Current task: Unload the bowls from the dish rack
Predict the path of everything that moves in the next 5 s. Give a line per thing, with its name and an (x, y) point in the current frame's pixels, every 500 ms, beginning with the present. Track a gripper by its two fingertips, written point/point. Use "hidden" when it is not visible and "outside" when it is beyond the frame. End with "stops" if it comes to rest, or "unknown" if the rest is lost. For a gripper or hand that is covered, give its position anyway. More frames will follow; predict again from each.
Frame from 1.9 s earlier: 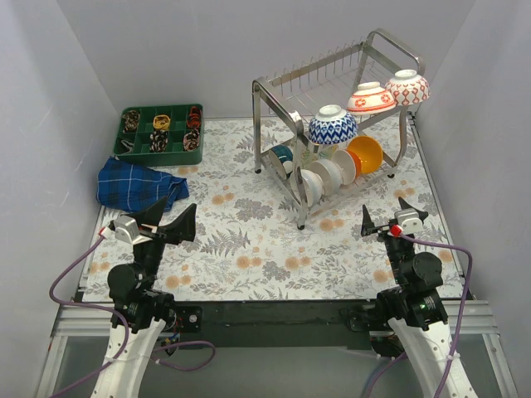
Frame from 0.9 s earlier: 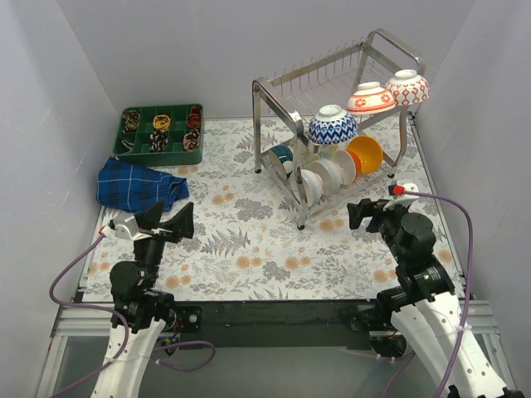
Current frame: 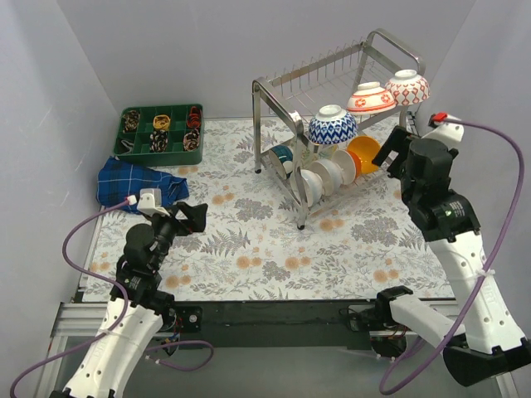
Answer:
red lattice bowl with blue interior: (407, 88) (407, 88) (407, 88) (407, 88) (407, 88) (405, 87) (404, 86) (398, 81) (393, 78) (390, 73) (386, 67)
robot's left gripper: (180, 205)/(206, 203) (186, 206)/(213, 207) (190, 206)/(216, 209) (190, 206)/(216, 210) (189, 207)/(216, 210) (189, 207)/(215, 210) (189, 207)/(216, 211) (189, 207)/(216, 211) (190, 208)/(217, 211) (191, 209)/(218, 212) (193, 211)/(219, 214)
robot's right gripper: (384, 147)/(417, 160) (424, 71)/(456, 95) (432, 75)/(455, 102) (418, 71)/(436, 97) (413, 72)/(429, 95) (412, 70)/(428, 93) (411, 69)/(426, 89) (411, 64)/(421, 77) (406, 62)/(414, 72) (401, 60)/(404, 64) (391, 57)/(392, 57)

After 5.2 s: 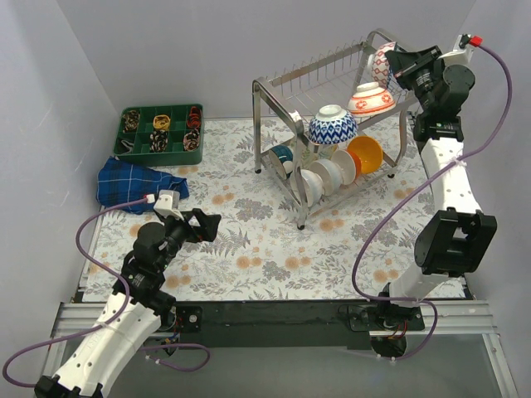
red lattice bowl with blue interior: (384, 64) (384, 48) (410, 54) (417, 139) (369, 194) (324, 231) (283, 259) (268, 248) (260, 245) (245, 233) (224, 202)
robot's left gripper: (193, 212)/(220, 215) (194, 212)/(220, 215) (193, 211)/(219, 214) (194, 212)/(220, 215) (197, 211)/(223, 214) (207, 216)/(232, 219) (227, 231)/(248, 231) (235, 249)/(257, 247) (244, 250)/(246, 250) (229, 239)/(231, 239) (210, 207)/(212, 206)
robot's right gripper: (389, 52)/(389, 52) (387, 34)/(387, 34) (420, 40)/(420, 40) (413, 134)/(413, 134) (359, 200)/(360, 200) (314, 249)/(314, 249) (279, 276)/(280, 275) (253, 268)/(254, 268) (247, 266)/(247, 265) (242, 273)/(250, 251) (248, 262)/(264, 238)

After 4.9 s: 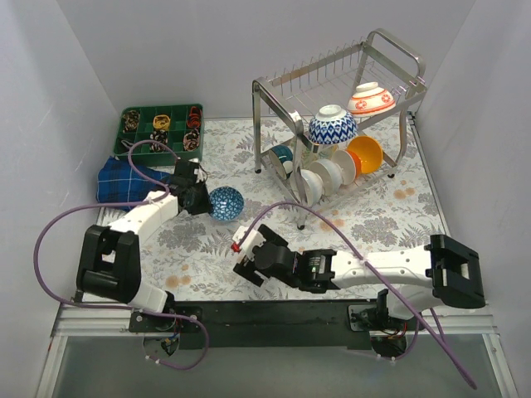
orange and white floral bowl: (371, 99) (371, 99) (371, 99) (371, 99) (371, 99) (371, 99) (367, 97) (364, 95) (361, 93) (361, 88) (364, 79)
robot's left gripper: (211, 210)/(213, 210) (206, 204)/(213, 202) (193, 196)/(218, 188) (199, 201)/(225, 199) (200, 209)/(227, 211) stops
robot's right gripper: (246, 265)/(262, 240) (268, 250)/(288, 230) (300, 233)/(326, 222) (339, 162)/(373, 162) (376, 96)/(409, 110) (379, 87)/(395, 107) (372, 83)/(381, 101) (373, 82)/(377, 97) (374, 81)/(375, 94) (373, 79)/(373, 85) (369, 69)/(369, 70)

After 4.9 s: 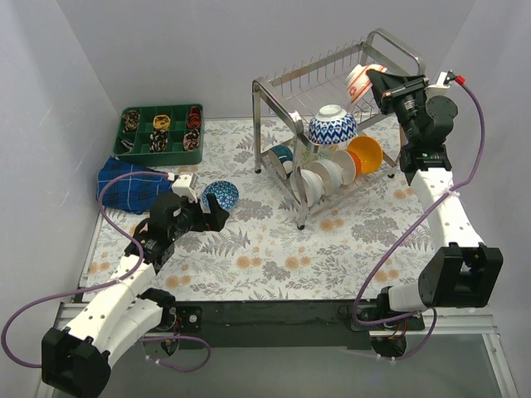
orange and white floral bowl: (364, 83) (362, 67) (384, 67) (395, 107) (373, 181) (347, 231) (334, 256) hidden (270, 249) (267, 248) (239, 215)
robot's left gripper: (203, 211)/(229, 213) (203, 211)/(229, 213) (203, 211)/(229, 213) (203, 211)/(229, 213) (204, 212)/(229, 214) (205, 212)/(230, 215) (214, 225)/(238, 225) (232, 235)/(257, 235) (241, 246)/(259, 247) (250, 249)/(252, 249) (223, 218)/(225, 218)
robot's right gripper: (370, 71)/(370, 72) (367, 55)/(367, 56) (383, 48)/(383, 48) (395, 92)/(396, 92) (364, 179)/(365, 179) (335, 245)/(336, 245) (300, 276)/(301, 275) (266, 274)/(266, 273) (262, 272)/(262, 271) (259, 271)/(260, 269) (254, 278)/(261, 252)

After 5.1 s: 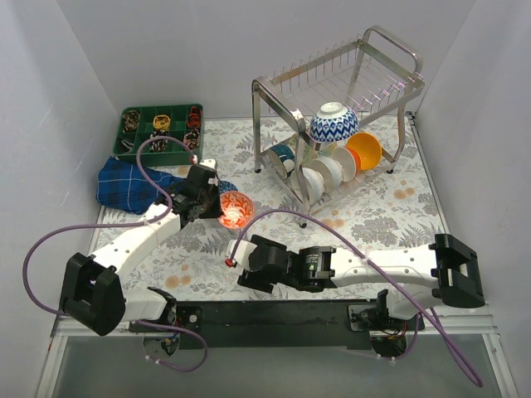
orange and white floral bowl: (235, 210) (222, 190) stops
robot's left gripper: (218, 211)/(220, 211) (206, 191)/(209, 191) (205, 193)/(214, 192) (199, 190)/(206, 188) (191, 198)/(208, 194) (189, 200)/(217, 197) (215, 163)/(244, 178) (278, 120)/(299, 155) (317, 103)/(330, 143) (333, 103)/(343, 143) (334, 106)/(343, 144)
robot's right gripper: (255, 277)/(262, 251) (265, 274)/(276, 249) (265, 269)/(277, 245) (266, 266)/(278, 243) (273, 215)/(294, 195) (316, 137)/(350, 133) (362, 147)/(397, 151) (348, 203)/(378, 203) (337, 216)/(365, 213) (332, 219)/(360, 214) (330, 220)/(357, 215)

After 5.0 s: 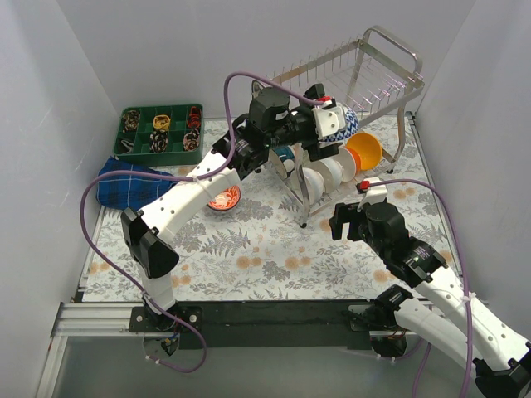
blue zigzag bowl with red interior: (334, 123) (334, 121) (334, 108) (328, 85) (318, 71) (294, 65) (244, 115) (218, 176) (238, 202) (259, 228) (267, 242)
robot's left gripper: (334, 106)/(343, 144) (335, 107)/(342, 137) (334, 95)/(343, 123) (325, 73)/(340, 100) (310, 60)/(333, 82) (283, 52)/(311, 72) (231, 102)/(260, 113) (214, 163)/(235, 163) (238, 205)/(248, 201) (254, 226)/(260, 221) (257, 232)/(263, 227)
robot's right gripper: (330, 220)/(357, 215) (330, 220)/(357, 214) (331, 220)/(357, 214) (331, 221)/(357, 215) (331, 221)/(356, 216) (330, 223)/(355, 217) (329, 223)/(353, 218) (312, 235)/(332, 226) (290, 233)/(304, 227) (276, 237)/(290, 233) (276, 239)/(276, 239)

